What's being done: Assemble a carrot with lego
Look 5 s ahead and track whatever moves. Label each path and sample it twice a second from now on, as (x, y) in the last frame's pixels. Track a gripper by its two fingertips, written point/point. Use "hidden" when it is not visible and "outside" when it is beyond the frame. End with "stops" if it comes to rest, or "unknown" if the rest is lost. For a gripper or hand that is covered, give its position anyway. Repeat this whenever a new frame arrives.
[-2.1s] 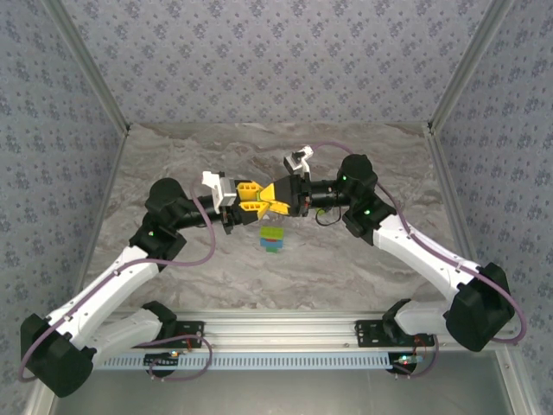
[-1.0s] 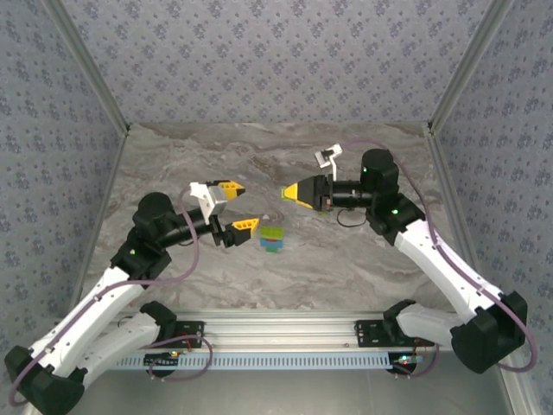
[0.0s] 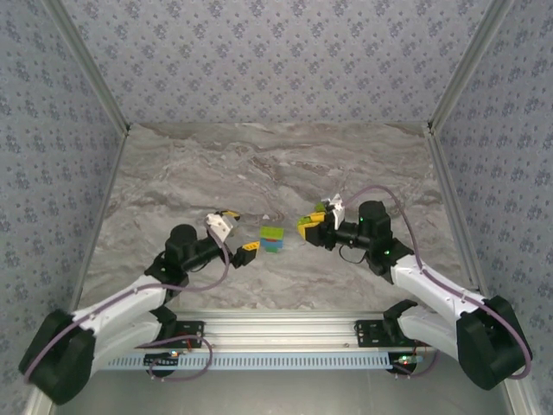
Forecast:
multicolored lego stack: (271, 239) (271, 239) (271, 239) (272, 239) (272, 239) (271, 241) (267, 243) (265, 238) (264, 222) (248, 182) (246, 176)
lime green lego brick: (304, 222) (303, 218) (301, 217) (301, 216) (300, 218) (296, 216) (289, 207) (287, 203) (285, 195) (294, 177) (298, 172)
robot's left gripper: (239, 218)/(258, 241) (250, 213)/(263, 237) (266, 220)/(274, 246) (271, 224)/(276, 246) (273, 233)/(275, 243) (274, 229)/(275, 237) (272, 229)/(268, 236) (267, 230)/(263, 236) (266, 217)/(261, 225) (250, 178)/(248, 189) (242, 145)/(240, 154)
robot's right gripper: (299, 226)/(304, 220) (298, 221)/(302, 215) (296, 221)/(300, 217) (296, 220)/(300, 215) (296, 220)/(300, 215) (292, 222)/(295, 216) (285, 209)/(287, 203) (284, 210)/(286, 204) (282, 200)/(285, 193) (290, 181)/(294, 174) (294, 176)/(299, 170)

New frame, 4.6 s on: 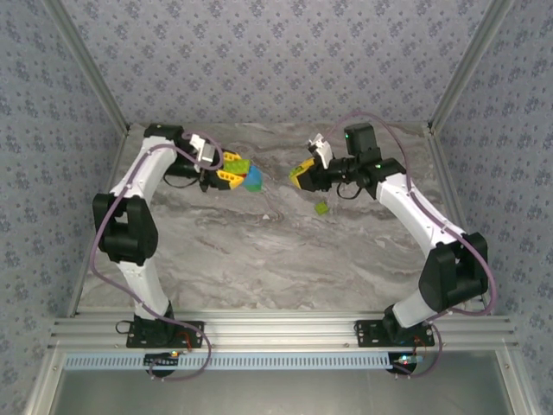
multicolored lego stack: (245, 174) (246, 176) (247, 178) (263, 204) (262, 226) (267, 231) (271, 238) stops
lime green lego brick: (296, 173) (298, 172) (300, 170) (299, 175) (299, 179) (291, 191) (289, 206) (288, 209) (287, 212) stops
robot's left gripper: (245, 169)/(243, 179) (242, 151)/(241, 159) (248, 175)/(251, 182) (264, 197)/(265, 206) (262, 220)/(264, 227) (268, 224)/(269, 231) (273, 232)/(273, 239) stops
robot's right gripper: (292, 178)/(296, 172) (295, 175)/(299, 169) (296, 175)/(301, 170) (296, 182)/(301, 176) (295, 183)/(300, 178) (287, 195)/(291, 190) (285, 210)/(288, 205) (287, 209)/(289, 204) (285, 222)/(287, 216) (281, 219)/(284, 213) (287, 217)/(289, 212)

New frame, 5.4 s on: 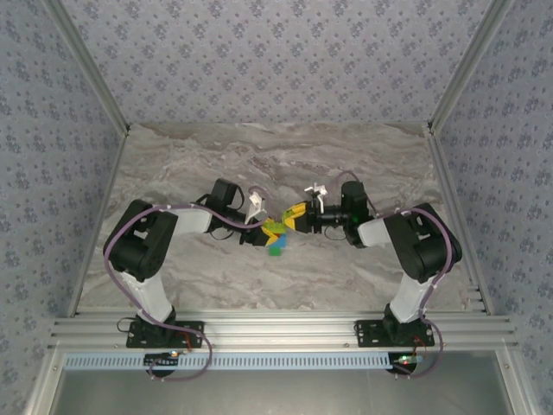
multicolored lego stack: (275, 238) (275, 238) (275, 238) (274, 237) (274, 237) (273, 238) (272, 238) (271, 238) (273, 233) (276, 227) (279, 225)
robot's left gripper: (277, 231)/(276, 238) (276, 231)/(276, 238) (276, 230)/(275, 237) (275, 229)/(275, 236) (275, 229)/(276, 236) (275, 229)/(275, 236) (273, 231)/(273, 237) (273, 231)/(273, 237) (272, 228)/(272, 234) (276, 221)/(278, 229) (278, 216)/(280, 225)
robot's right gripper: (285, 220)/(286, 215) (282, 224)/(282, 219) (282, 224)/(283, 219) (282, 224)/(283, 219) (284, 224)/(285, 219) (282, 226)/(283, 220) (281, 228)/(281, 222) (281, 228)/(281, 222) (284, 243)/(287, 232) (300, 217)/(308, 203) (309, 217)/(320, 205)

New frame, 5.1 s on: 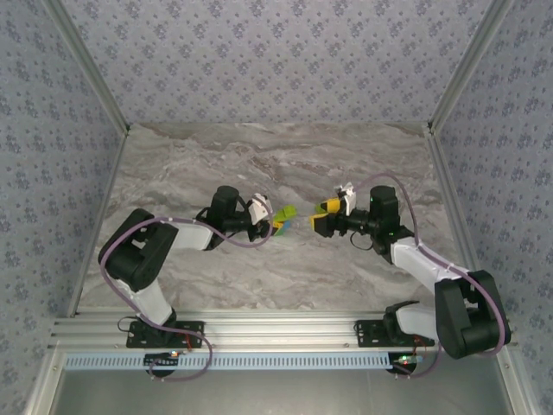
lime green lego brick: (289, 211) (287, 210) (287, 210) (284, 205) (280, 201) (278, 199) (275, 198) (272, 198) (269, 199) (266, 201) (263, 203)
robot's left gripper: (278, 216)/(281, 224) (270, 218)/(279, 241) (247, 200)/(262, 225) (213, 207)/(237, 223) stops
robot's right gripper: (309, 218)/(321, 206) (309, 226)/(322, 216) (295, 234)/(310, 226) (289, 215)/(306, 209) (289, 209)/(307, 204) (286, 200)/(304, 195) (280, 195)/(298, 190) (272, 192)/(290, 187) (266, 189)/(282, 182) (261, 195)/(276, 187) (255, 194)/(269, 186)

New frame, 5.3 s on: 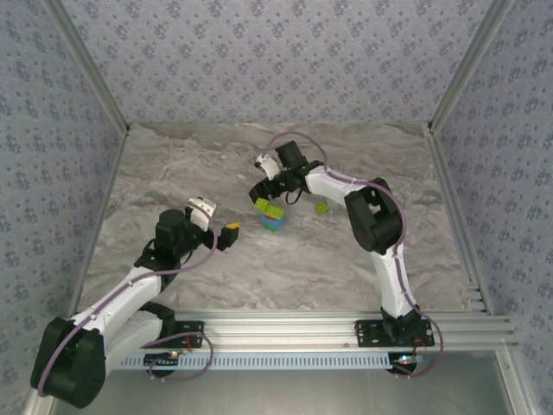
lime green lego brick: (321, 207) (321, 207) (321, 207) hidden hidden hidden (291, 203) (278, 208) (271, 211) (267, 210) (263, 208)
robot's left gripper: (212, 208)/(237, 223) (212, 208)/(237, 223) (213, 208)/(237, 223) (213, 210)/(237, 224) (214, 211)/(238, 225) (217, 206)/(240, 217) (238, 195)/(249, 189) (260, 227)/(270, 213) (264, 226)/(271, 215) (266, 226)/(269, 221) (264, 221)/(266, 216)
robot's right gripper: (251, 196)/(263, 187) (251, 195)/(265, 185) (295, 180)/(313, 173) (307, 211)/(326, 204) (314, 213)/(326, 209) (316, 207)/(324, 204) (289, 209)/(294, 201) (273, 226)/(275, 216) (265, 225)/(267, 215) (266, 226)/(269, 217) (269, 233)/(273, 211)

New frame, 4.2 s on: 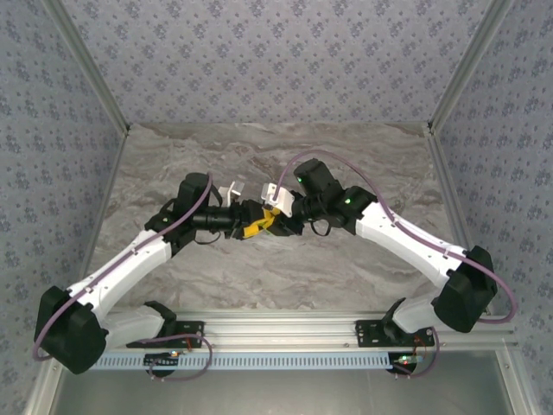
lime green lego brick: (269, 212) (265, 209) (261, 207) (261, 205) (264, 204) (267, 202) (277, 203) (288, 204) (294, 205) stops
robot's left gripper: (265, 226)/(271, 218) (266, 226)/(269, 222) (259, 218)/(260, 213) (262, 209)/(262, 203) (265, 210)/(265, 204) (265, 208)/(265, 202) (255, 211)/(256, 193) (207, 211)/(227, 211) (227, 226)/(249, 245) (244, 214)/(262, 236) (258, 204)/(272, 228)
robot's right gripper: (265, 226)/(267, 216) (267, 227)/(269, 216) (277, 226)/(283, 203) (272, 218)/(275, 194) (264, 209)/(266, 188) (260, 208)/(260, 199) (262, 208)/(262, 199) (290, 205)/(292, 197) (290, 212)/(292, 204) stops

